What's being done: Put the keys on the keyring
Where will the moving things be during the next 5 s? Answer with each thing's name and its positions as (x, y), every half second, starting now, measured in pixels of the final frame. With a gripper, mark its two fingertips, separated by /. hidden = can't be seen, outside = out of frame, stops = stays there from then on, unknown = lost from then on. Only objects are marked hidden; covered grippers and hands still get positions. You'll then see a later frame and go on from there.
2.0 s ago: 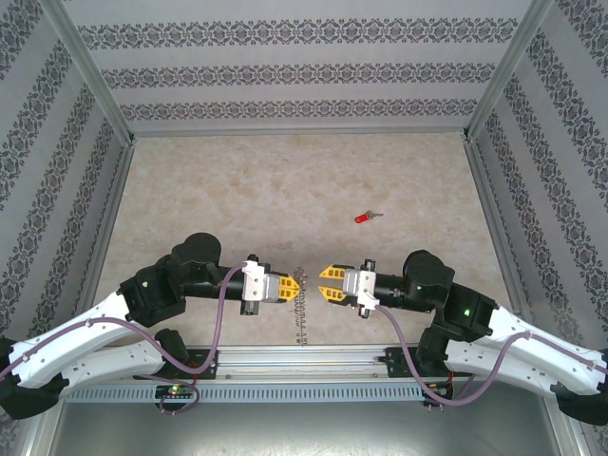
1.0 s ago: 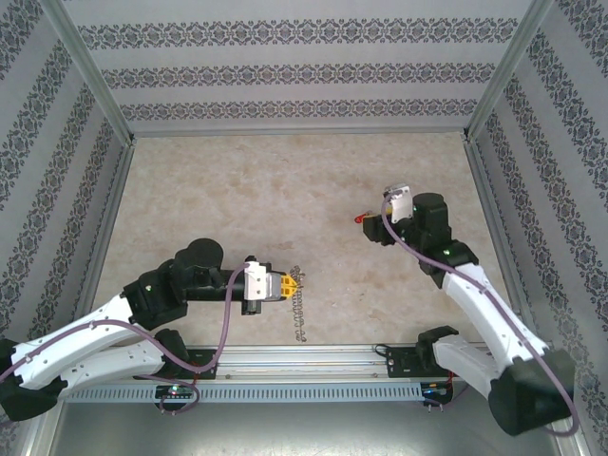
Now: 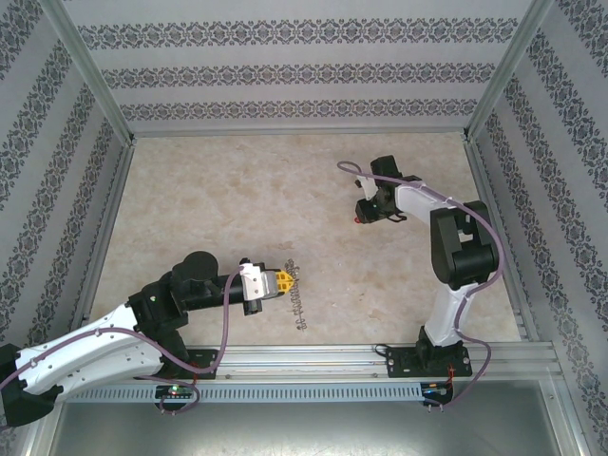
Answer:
key with red tag: (368, 217) (368, 217) (368, 219) (368, 222) (368, 223) (368, 223) (368, 223) (367, 224) (346, 235) (325, 246) (308, 273)
metal keyring plate with small rings: (295, 294) (295, 294) (294, 295) (294, 294) (293, 295) (292, 295) (290, 297) (289, 298) (287, 302) (285, 307) (289, 308)
robot's left gripper: (293, 282)/(293, 282) (293, 281)/(293, 281) (292, 281)/(292, 281) (290, 281)/(290, 281) (289, 281)/(289, 281) (289, 282)/(289, 283) (288, 283)/(288, 283) (287, 285)/(287, 285) (286, 290)/(286, 290) (281, 295)/(281, 296) (286, 292)/(286, 292)
robot's right gripper: (363, 216)/(371, 213) (365, 214)/(373, 211) (367, 213)/(371, 211) (362, 221)/(364, 220) (369, 218)/(377, 216) (366, 217)/(373, 215) (367, 219)/(373, 217) (370, 220)/(373, 219) (365, 222)/(365, 222) (331, 227)/(331, 227) (311, 265)/(311, 265)

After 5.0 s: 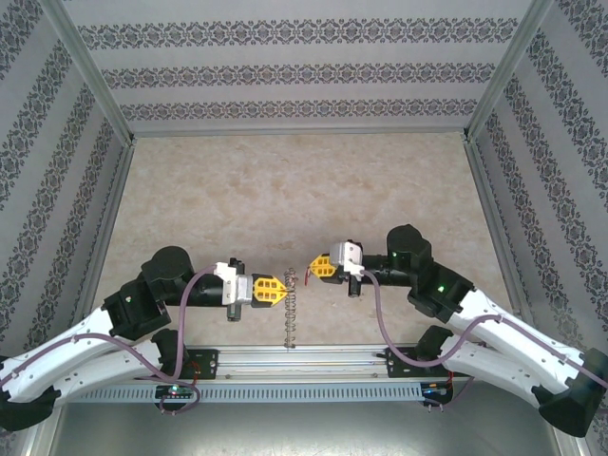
key with red tag: (307, 276) (307, 286) (300, 293) (298, 294) (295, 291) stops
robot's right gripper: (311, 268)/(311, 268) (308, 282)/(308, 282) (302, 289)/(302, 289) (301, 292)/(301, 292) (296, 290)/(296, 290) stops

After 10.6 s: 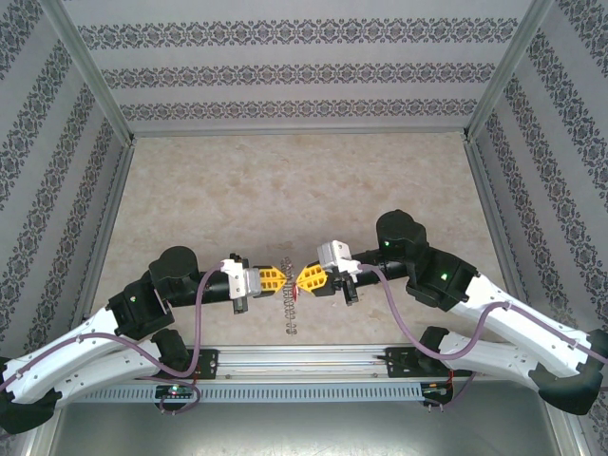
key with red tag: (295, 292) (295, 283) (306, 276) (327, 256) (330, 254) (331, 254) (336, 254) (344, 254) stops
metal keyring plate with small rings: (289, 295) (290, 293) (286, 276) (281, 269) (280, 264) (275, 262) stops
robot's left gripper: (286, 279)/(286, 280) (287, 274)/(287, 274) (283, 260)/(283, 260) (272, 252)/(272, 252) (258, 243)/(258, 243) (255, 241)/(260, 243) (265, 235)/(284, 247) (290, 254)/(303, 266) (298, 256)/(307, 265) (298, 258)/(304, 264) (302, 260)/(302, 261)
robot's right gripper: (298, 285)/(298, 285) (296, 280)/(296, 280) (307, 268)/(307, 268) (328, 251)/(328, 251) (332, 248)/(332, 248) (333, 249)/(333, 249) (340, 247)/(340, 247) (348, 249)/(348, 249) (349, 249)/(349, 249) stops

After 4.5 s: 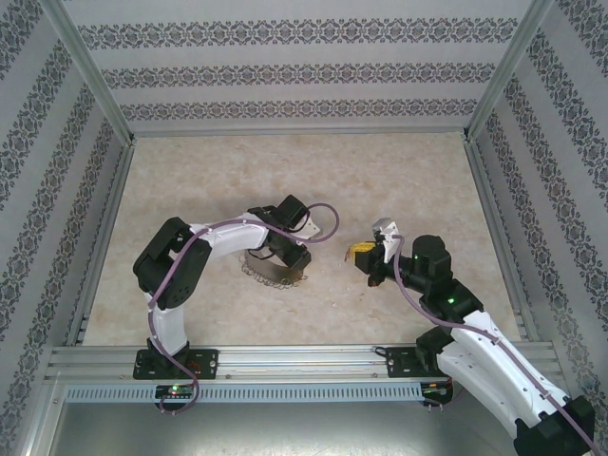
key with red tag: (347, 255) (349, 254) (349, 254) (332, 263) (318, 269) (317, 270) (317, 266) (325, 263) (326, 268) (325, 273) (324, 277)
metal keyring plate with small rings: (274, 263) (273, 263) (272, 262) (307, 274) (309, 274) (304, 278) (298, 277) (291, 273) (292, 278) (296, 286) (299, 293)
robot's left gripper: (298, 257)/(304, 264) (302, 260)/(302, 261) (298, 258)/(298, 258) (297, 258)/(297, 258) (301, 259)/(301, 259) (301, 265)/(301, 265) (300, 263)/(300, 263) (293, 256)/(293, 256) (290, 259)/(290, 259) (289, 267)/(289, 267) (297, 277)/(297, 277)
robot's right gripper: (351, 249)/(351, 249) (354, 247)/(354, 247) (353, 248)/(353, 248) (336, 257)/(336, 257) (319, 264)/(319, 264) (320, 263)/(320, 263) (318, 263)/(318, 263) (328, 250)/(328, 250) (329, 267)/(330, 266) (325, 263)/(333, 250) (309, 289)/(311, 273)

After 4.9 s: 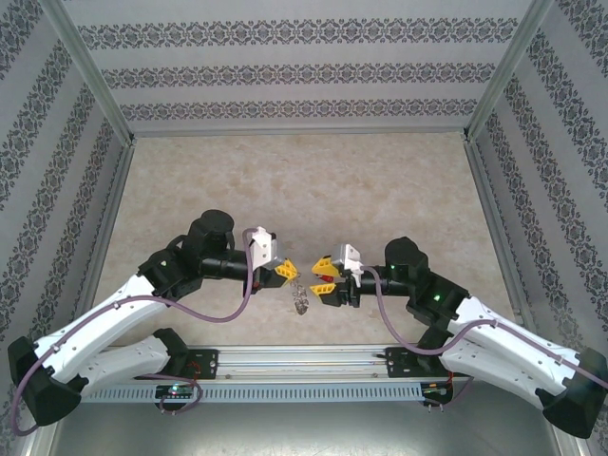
robot's left gripper: (296, 275)/(296, 275) (299, 283)/(299, 283) (299, 283)/(299, 283) (299, 282)/(299, 282) (298, 280)/(298, 280) (299, 280)/(299, 280) (297, 273)/(297, 283) (304, 275)/(304, 276) (302, 275)/(302, 275) (298, 285)/(298, 285) (297, 288)/(297, 288)
robot's right gripper: (310, 288)/(312, 272) (302, 288)/(303, 275) (298, 287)/(299, 279) (299, 283)/(299, 283) (300, 280)/(300, 280) (300, 281)/(300, 281) (305, 280)/(305, 280) (304, 277)/(304, 277) (308, 281)/(310, 268) (305, 284)/(306, 275) (303, 289)/(304, 278)

